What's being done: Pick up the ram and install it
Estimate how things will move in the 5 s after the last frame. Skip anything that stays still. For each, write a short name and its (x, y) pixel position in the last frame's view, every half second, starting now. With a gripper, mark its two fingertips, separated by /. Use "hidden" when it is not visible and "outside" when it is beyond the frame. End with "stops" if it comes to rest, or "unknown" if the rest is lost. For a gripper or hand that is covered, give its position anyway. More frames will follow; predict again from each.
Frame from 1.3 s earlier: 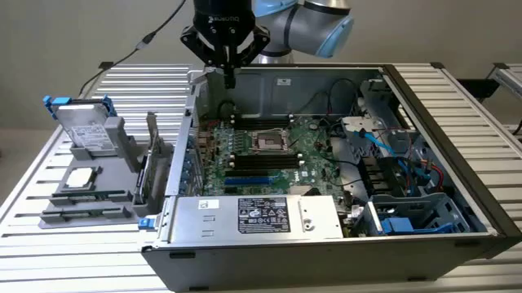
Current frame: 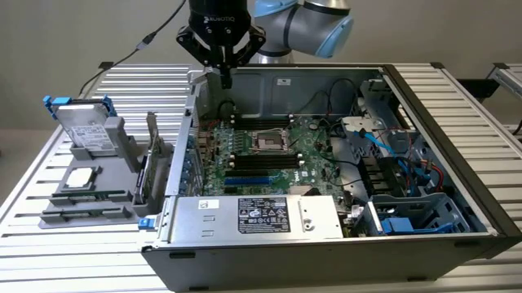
gripper: (227, 84)/(227, 84) (217, 84)/(217, 84) (204, 84)/(204, 84) (190, 85)/(190, 85) (177, 85)/(177, 85) (163, 86)/(163, 86) (150, 86)/(149, 86) (137, 87)/(137, 87) (124, 87)/(124, 87) (110, 88)/(110, 88) (96, 89)/(96, 89)

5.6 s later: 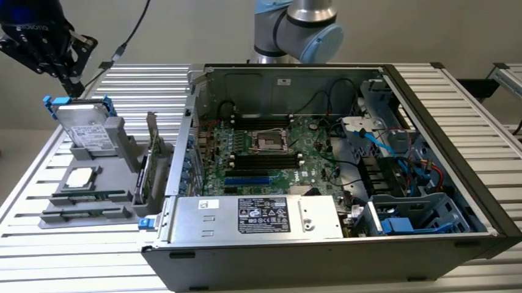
gripper: (82, 92)/(81, 92) (72, 95)/(72, 95) (64, 99)/(64, 99) (58, 104)/(57, 104) (54, 108)/(54, 108) (52, 110)/(52, 110) stops

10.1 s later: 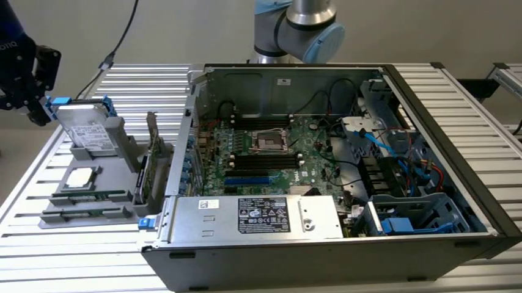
gripper: (46, 119)/(46, 119) (46, 120)/(46, 120) (46, 121)/(46, 121) (47, 122)/(47, 122) (48, 123)/(48, 123) (48, 124)/(48, 124) (49, 124)/(49, 124) (48, 125)/(48, 125) (49, 124)/(48, 125) (52, 119)/(44, 130) (53, 119)/(43, 133)

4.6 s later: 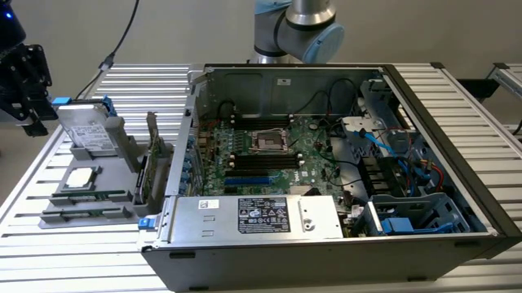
gripper: (52, 119)/(44, 130) (52, 120)/(43, 133) (52, 123)/(43, 137) (54, 128)/(45, 142) (56, 133)/(47, 147) (58, 139)/(49, 153) (60, 144)/(52, 159) (62, 148)/(54, 162) (63, 152)/(56, 166) (64, 156)/(57, 170) (64, 160)/(57, 174)

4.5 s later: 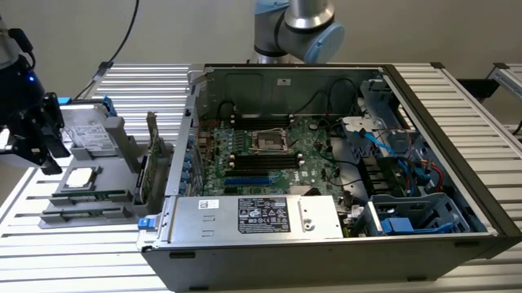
gripper: (64, 156)/(57, 170) (64, 160)/(57, 174) (62, 165)/(54, 180) (61, 171)/(54, 186) (63, 177)/(56, 193) (64, 180)/(57, 196) (65, 184)/(59, 200) (70, 186)/(64, 202) (74, 188)/(69, 205) (77, 192)/(72, 208) (82, 194)/(77, 210)

